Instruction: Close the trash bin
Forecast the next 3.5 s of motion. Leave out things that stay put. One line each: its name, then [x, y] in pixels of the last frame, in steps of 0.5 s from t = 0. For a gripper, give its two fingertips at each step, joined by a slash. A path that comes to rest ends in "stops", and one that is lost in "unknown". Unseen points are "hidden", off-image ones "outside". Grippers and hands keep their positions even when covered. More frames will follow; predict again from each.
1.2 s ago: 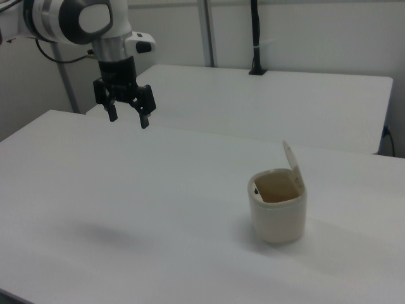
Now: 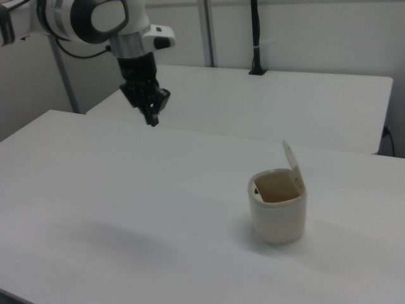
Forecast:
cream trash bin lid: [294, 167] [294, 167] [294, 167] [294, 167] [290, 170] [284, 175] [283, 179] [281, 183]
gripper: [156, 125]/[152, 124] [206, 119]/[205, 119] [268, 118]/[268, 118] [300, 138]/[300, 138] [292, 152]/[292, 151] [275, 177]/[275, 176] [270, 186]/[270, 185] [271, 185]/[271, 184]

